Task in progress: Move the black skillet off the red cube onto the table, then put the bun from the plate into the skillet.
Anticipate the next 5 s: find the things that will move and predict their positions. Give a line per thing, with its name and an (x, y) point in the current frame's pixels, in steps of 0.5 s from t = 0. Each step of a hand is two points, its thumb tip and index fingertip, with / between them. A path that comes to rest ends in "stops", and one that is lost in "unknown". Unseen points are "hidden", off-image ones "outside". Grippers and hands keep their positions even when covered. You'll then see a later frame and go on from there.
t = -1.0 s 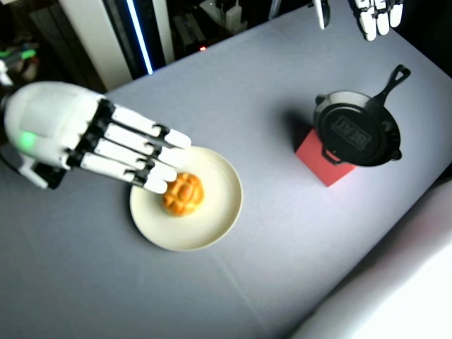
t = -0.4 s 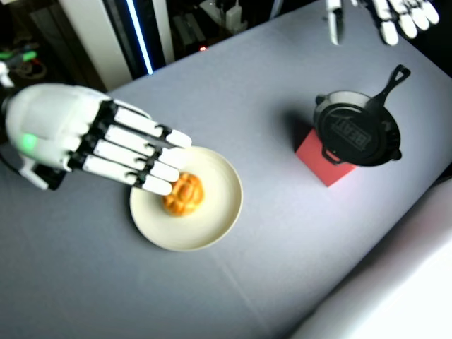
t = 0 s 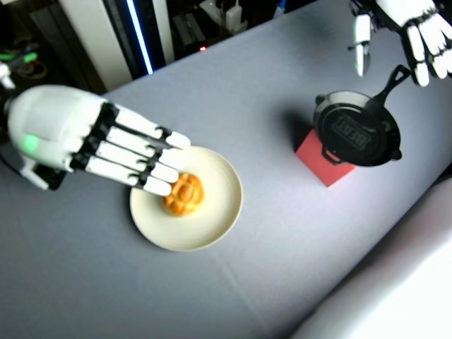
black skillet: (359, 125) (359, 125) (359, 125) (359, 121) (338, 91) (280, 63) (261, 67) (253, 79) (246, 89) stops
left robot hand: (150, 137)/(189, 145) (153, 138)/(188, 152) (154, 141)/(189, 153) (156, 139)/(190, 153) (156, 139)/(190, 153) (156, 139)/(190, 153) (156, 140)/(189, 154) (155, 142)/(189, 155) (158, 147)/(191, 161) (171, 169)/(204, 183) (176, 179)/(212, 197)
right robot hand: (362, 75)/(423, 85) (370, 97)/(399, 121) (370, 99)/(395, 115) (370, 93)/(388, 106) (358, 64)/(375, 75) (313, 46)/(324, 58) (295, 49)/(309, 66) (285, 57)/(302, 80) (278, 60)/(302, 85) (284, 44)/(321, 59) (284, 37)/(323, 49)

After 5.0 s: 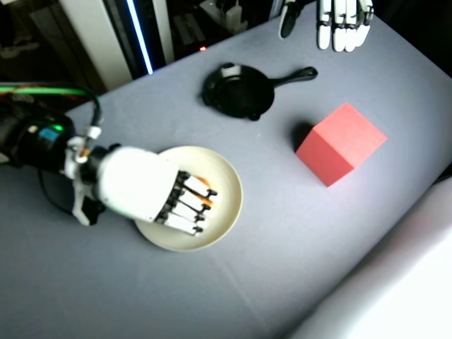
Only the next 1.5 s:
golden bun: (191, 196) hidden (226, 86) (236, 83)
left robot hand: (177, 179)/(213, 198) (177, 173)/(201, 179) (212, 99)/(234, 102) (232, 68)/(264, 76)
right robot hand: (284, 37)/(323, 49) (285, 37)/(325, 49) (304, 36)/(349, 46) (317, 35)/(361, 44)

